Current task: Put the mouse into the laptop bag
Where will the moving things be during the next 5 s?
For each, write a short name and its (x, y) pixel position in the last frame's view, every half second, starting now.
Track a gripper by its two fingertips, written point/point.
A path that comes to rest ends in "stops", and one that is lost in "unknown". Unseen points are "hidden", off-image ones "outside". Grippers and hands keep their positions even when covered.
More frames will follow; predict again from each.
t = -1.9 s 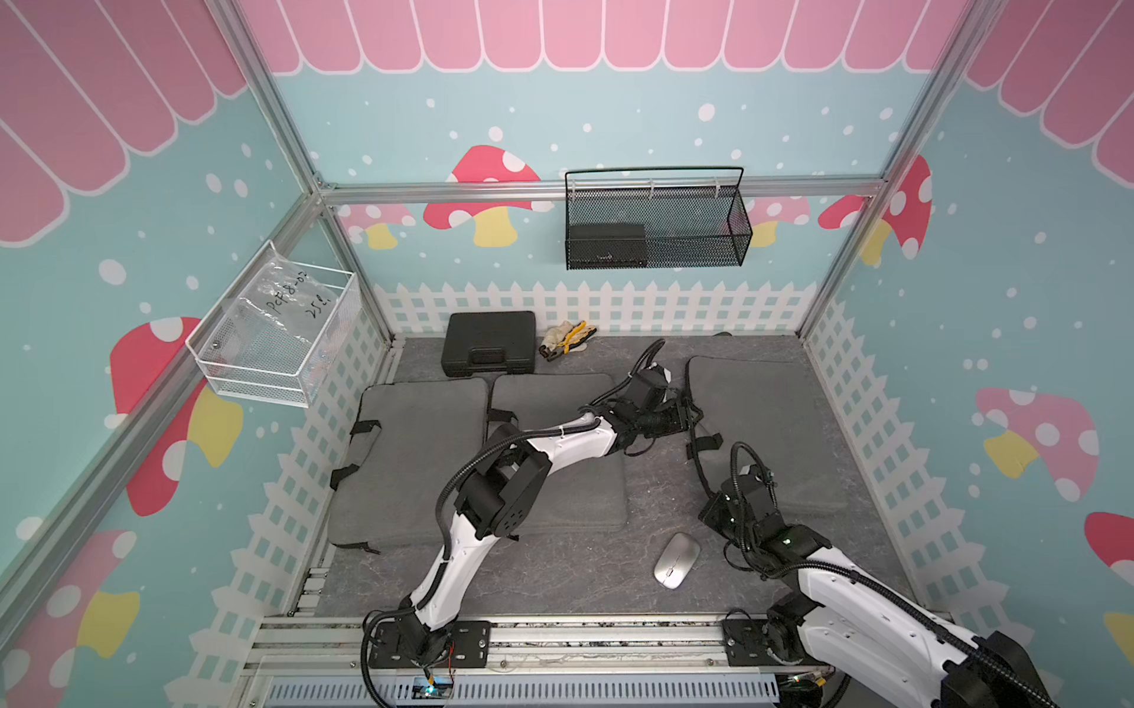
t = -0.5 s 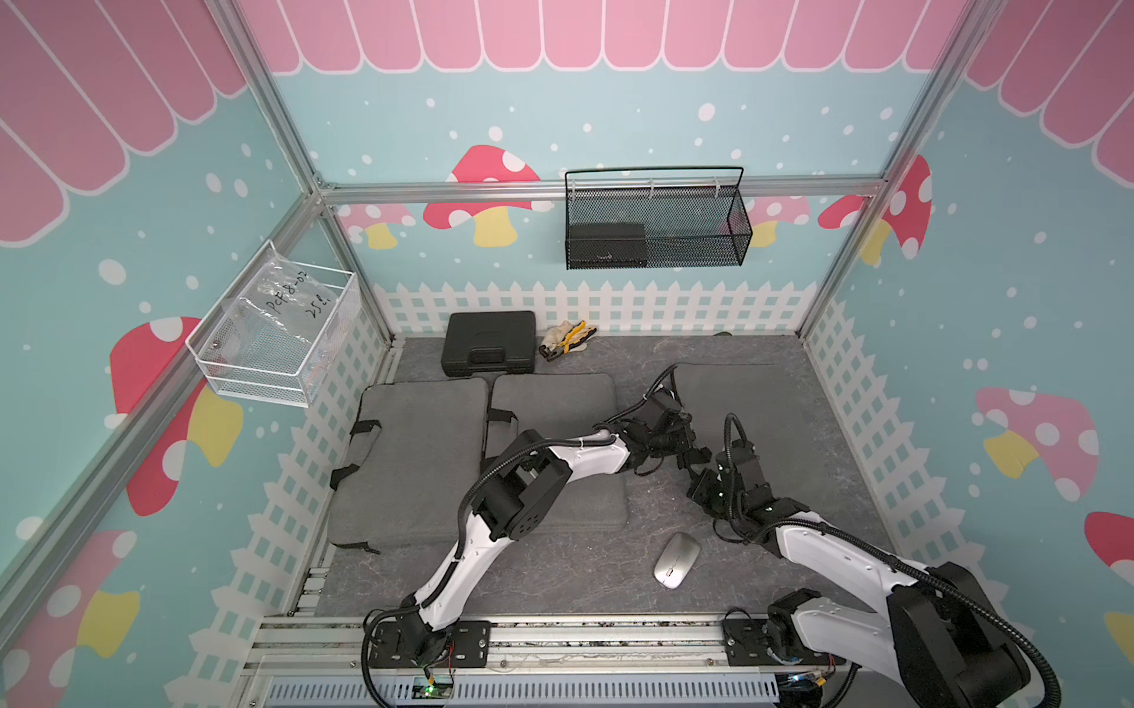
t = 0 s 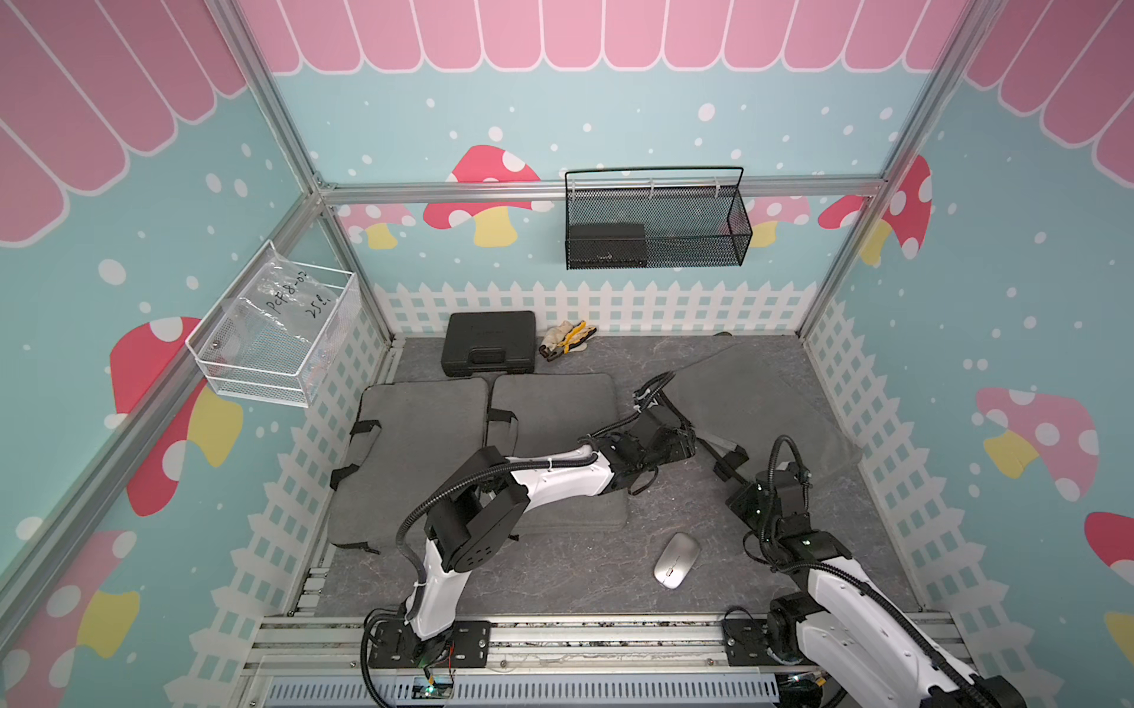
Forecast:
grey laptop bag: (760, 423) (763, 423) (765, 424) (764, 426) (766, 433) (769, 439) stops
robot's left gripper: (668, 441)/(694, 435) (659, 426)/(684, 418) (672, 424)/(692, 419) (681, 422)/(682, 421) (681, 434)/(682, 433) (681, 455)/(695, 452) (644, 426)/(667, 418) (670, 434)/(673, 433) (667, 431)/(669, 430) (659, 445)/(660, 444) (672, 469)/(679, 466)
robot's right gripper: (739, 493)/(739, 493) (744, 509)/(744, 509) (737, 506)/(737, 506) (719, 506)/(719, 506) (703, 482)/(703, 482) (697, 478)/(697, 478) (715, 485)/(715, 485) (711, 489)/(711, 489) (675, 475)/(675, 475) (670, 476)/(670, 476) (699, 492)/(699, 492)

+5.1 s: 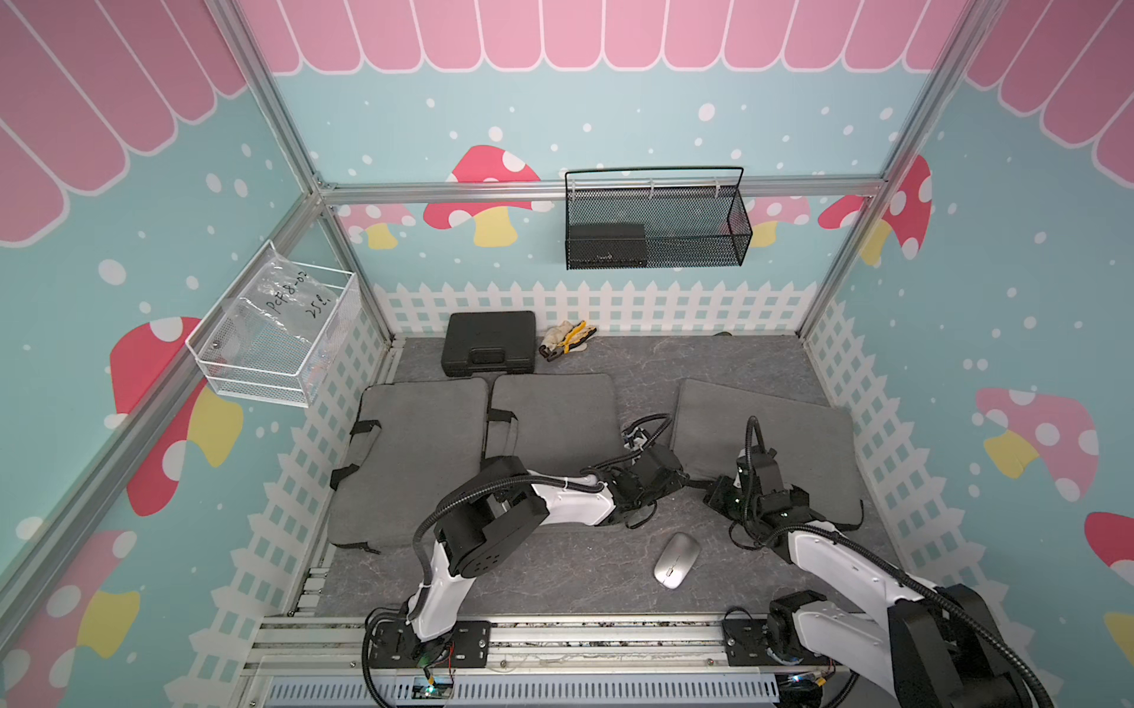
grey laptop bag: (765, 446) (776, 446) (776, 446) (776, 446) (761, 432) (745, 418) (739, 412) (743, 415) stops
robot's left gripper: (667, 473)/(681, 467) (662, 430)/(681, 421) (688, 440)/(703, 434) (696, 435)/(697, 435) (667, 444)/(668, 443) (649, 453)/(667, 445) (653, 439)/(672, 430) (664, 435)/(664, 435) (645, 446)/(667, 436) (672, 429)/(674, 428) (670, 429)/(671, 428)
robot's right gripper: (709, 491)/(709, 491) (725, 495)/(725, 495) (717, 495)/(717, 495) (682, 492)/(682, 492) (669, 486)/(669, 486) (690, 491)/(690, 491) (706, 502)/(706, 502) (705, 503)/(705, 503) (702, 504)/(702, 504) (700, 502)/(700, 502) (684, 489)/(684, 489)

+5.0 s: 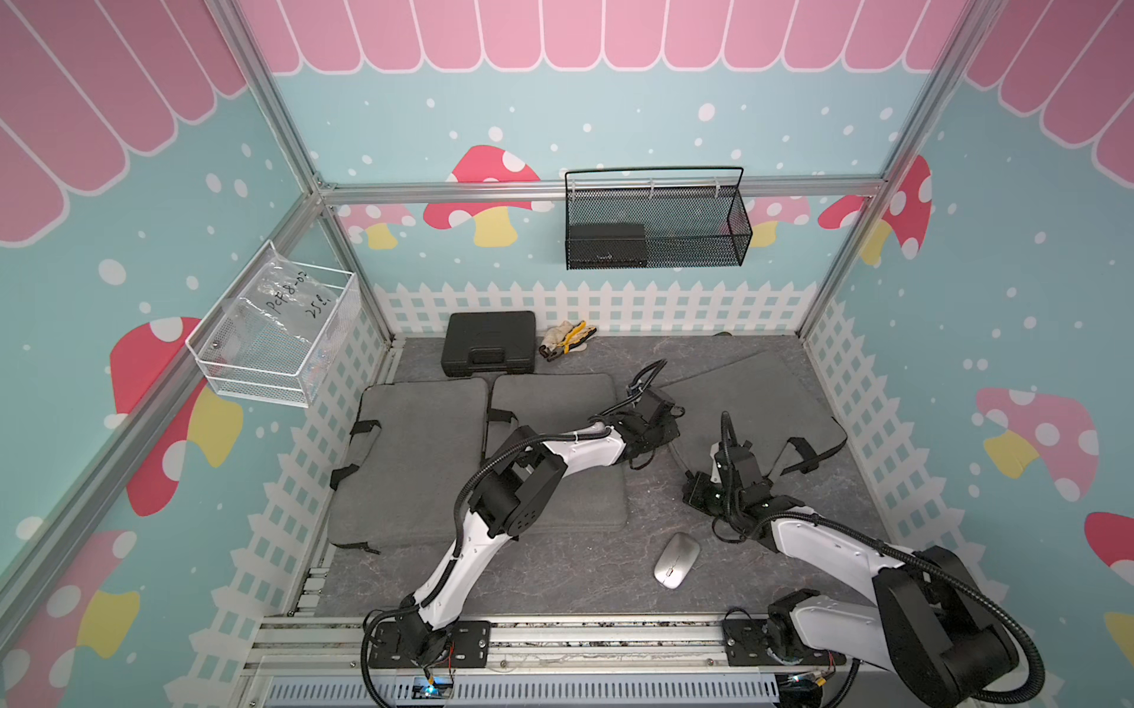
grey laptop bag: (749, 421) (724, 414) (714, 415) stops
robot's left gripper: (670, 429)/(671, 428) (657, 440)/(657, 440) (656, 451)/(657, 451) (650, 459)/(681, 449) (566, 421)/(605, 404) (495, 431)/(532, 410) (499, 435)/(536, 415) (502, 436)/(538, 415) (503, 439)/(538, 418) (506, 440)/(541, 419) (512, 438)/(546, 417)
robot's right gripper: (684, 489)/(684, 489) (682, 490)/(682, 490) (688, 495)/(690, 497) (685, 479)/(709, 492) (666, 515)/(698, 526) (650, 539)/(688, 549) (640, 540)/(682, 548) (646, 571)/(689, 576) (621, 564)/(661, 566) (628, 575)/(663, 573) (631, 572)/(659, 571)

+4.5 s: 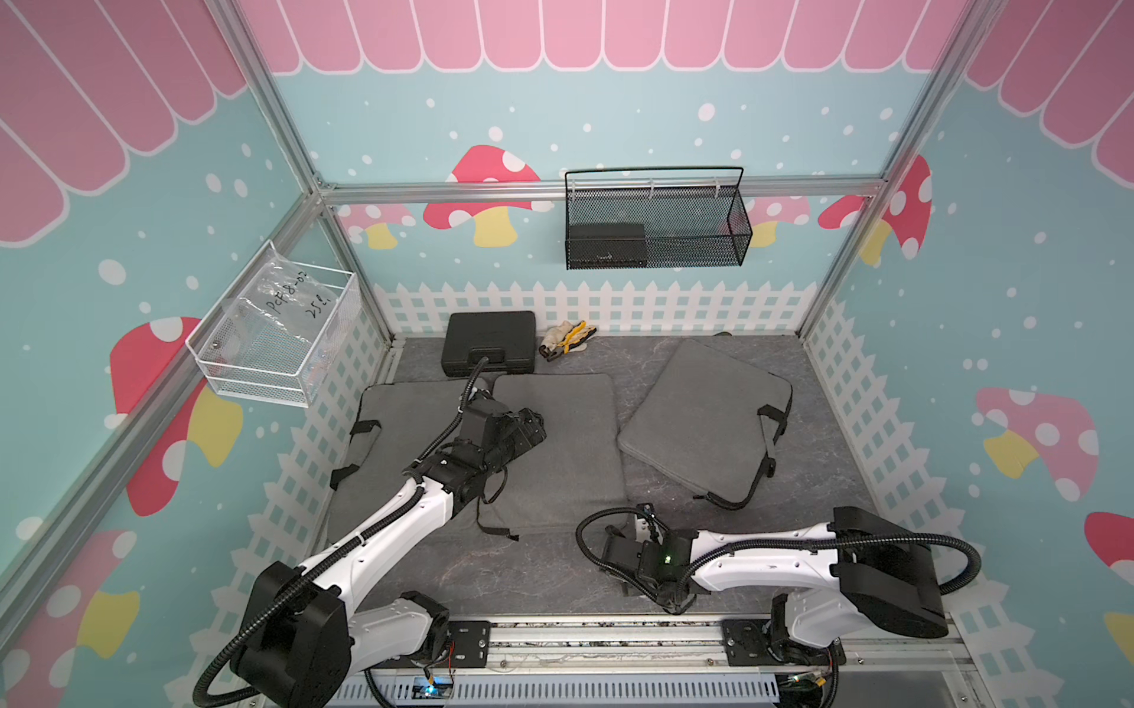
silver computer mouse: hidden hidden hidden (815, 457) (818, 455) (827, 450) (819, 453) (810, 452) (792, 442) (778, 419) hidden
robot's left gripper: (506, 440)/(541, 419) (512, 438)/(546, 417) (571, 439)/(609, 431) (710, 443)/(751, 449) (739, 445)/(776, 454) (726, 469)/(763, 497) (736, 478)/(744, 483) (733, 460)/(736, 461) (723, 447)/(726, 448) stops
robot's right gripper: (628, 575)/(663, 573) (631, 572)/(659, 571) (683, 486)/(709, 495) (811, 440)/(832, 461) (816, 441)/(833, 462) (812, 442)/(830, 463) (806, 447)/(824, 467) (801, 444)/(818, 464) (784, 431)/(796, 450) (770, 401)/(784, 423) (772, 401)/(782, 415)

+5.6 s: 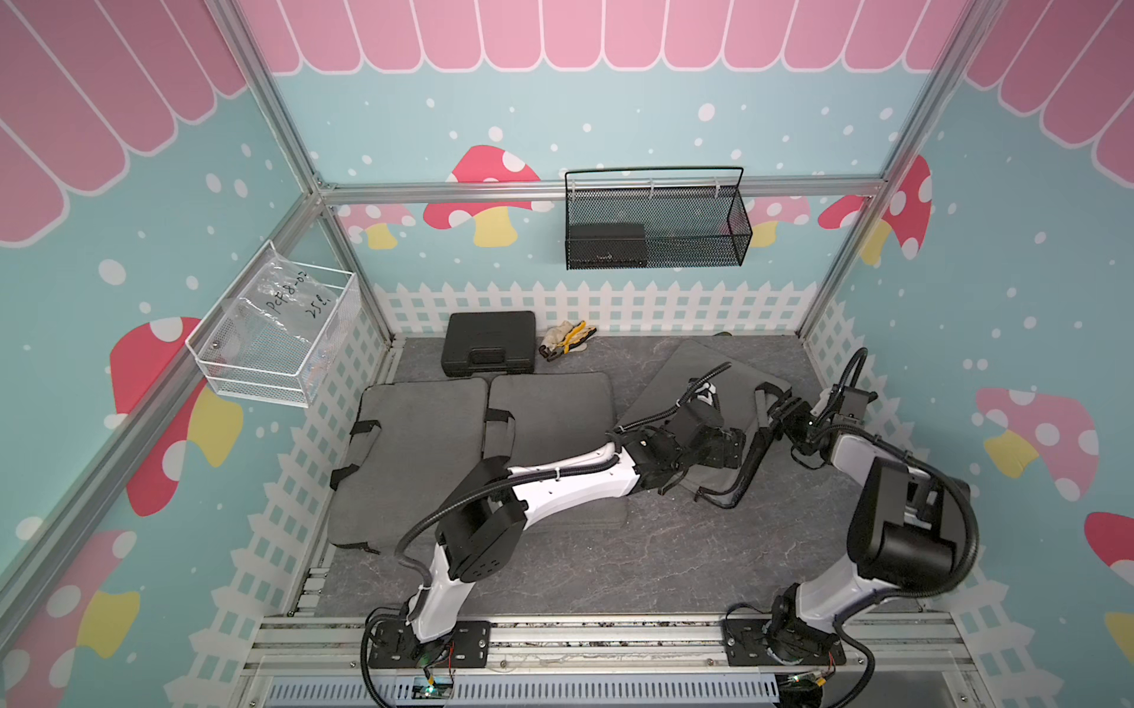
robot's left gripper: (700, 432)/(745, 440) (631, 404)/(681, 404) (594, 427)/(643, 428) (572, 431)/(616, 425) (579, 437)/(616, 425) (578, 433)/(614, 421) (576, 436)/(610, 423) (581, 436)/(615, 423) (579, 434)/(611, 421) (593, 442)/(625, 431) (631, 467)/(663, 458)
robot's right gripper: (771, 407)/(786, 428) (722, 410)/(748, 428) (667, 465)/(698, 476) (660, 476)/(689, 484) (677, 503)/(704, 511) (675, 507)/(703, 516) (676, 488)/(692, 495) (682, 488)/(698, 496) (687, 482)/(694, 485) (684, 488)/(684, 488) (680, 496)/(680, 496)

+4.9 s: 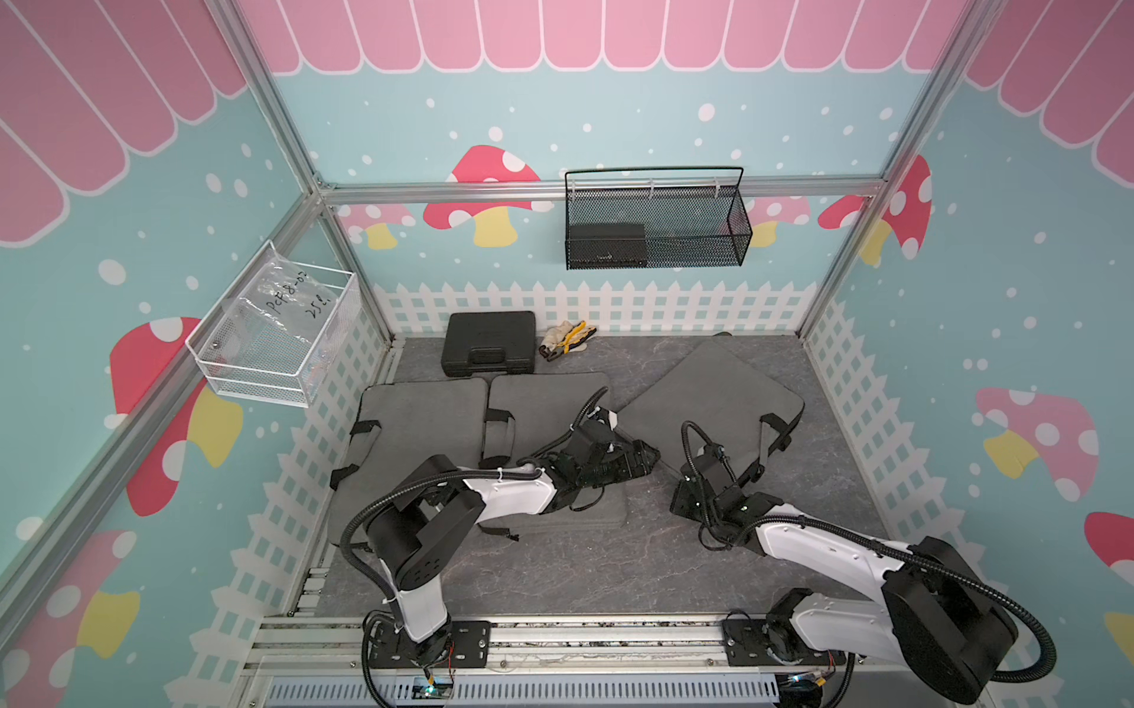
grey laptop bag: (712, 412) (716, 412) (713, 412) (710, 412) (706, 410) (702, 409) (700, 409) (698, 409) (694, 409) (683, 412) (680, 415)
robot's left gripper: (626, 464)/(659, 455) (659, 476)/(689, 466) (674, 469)/(675, 468) (663, 447)/(665, 446) (644, 449)/(673, 443) (654, 479)/(684, 472) (677, 472)/(684, 470) (675, 474)/(676, 473) (659, 466)/(661, 465) (638, 457)/(640, 457) (628, 442)/(629, 442)
robot's right gripper: (681, 496)/(681, 496) (674, 500)/(674, 500) (676, 498)/(676, 498) (692, 500)/(692, 500) (682, 486)/(682, 486) (680, 488)/(680, 488) (679, 495)/(679, 495) (684, 496)/(684, 496) (696, 484)/(696, 484) (720, 471)/(720, 471) (750, 476)/(750, 476)

